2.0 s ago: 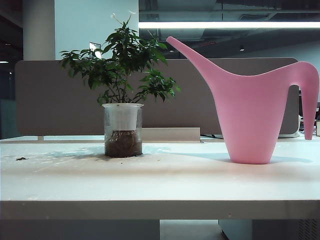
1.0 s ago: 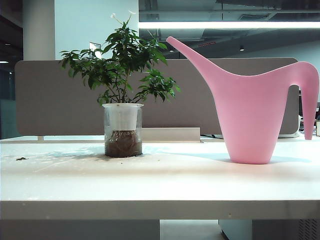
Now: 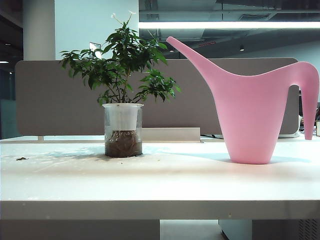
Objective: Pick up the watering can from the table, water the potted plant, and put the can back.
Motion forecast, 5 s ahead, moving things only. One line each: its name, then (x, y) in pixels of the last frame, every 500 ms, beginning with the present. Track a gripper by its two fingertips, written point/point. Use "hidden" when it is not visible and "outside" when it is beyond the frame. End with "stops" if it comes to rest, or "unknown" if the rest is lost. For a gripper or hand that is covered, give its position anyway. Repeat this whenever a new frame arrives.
pink watering can: (251, 103) (251, 103) (251, 103) (251, 103) (251, 103) (251, 103) (251, 102) (251, 102) (247, 74) (239, 13) (233, 8)
robot's right gripper: outside outside outside outside outside outside (299, 104)/outside (285, 104)/(308, 104) (284, 67)/(292, 67) outside outside

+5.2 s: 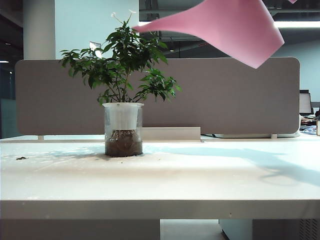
pink watering can: (231, 11) (235, 11) (234, 7) (232, 0) (234, 0) (229, 0) (233, 21) (234, 59) (231, 97) (231, 102) (231, 103)
robot's right gripper: outside outside outside outside outside outside outside (267, 59)/(275, 58) (264, 91)/(272, 90) (264, 98)/(272, 98) (262, 111)/(285, 111)

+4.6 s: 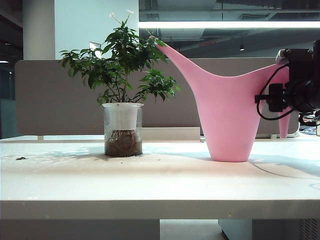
robot's right gripper: (265, 101)/(275, 101) (268, 107)/(293, 107) outside outside outside outside outside stops

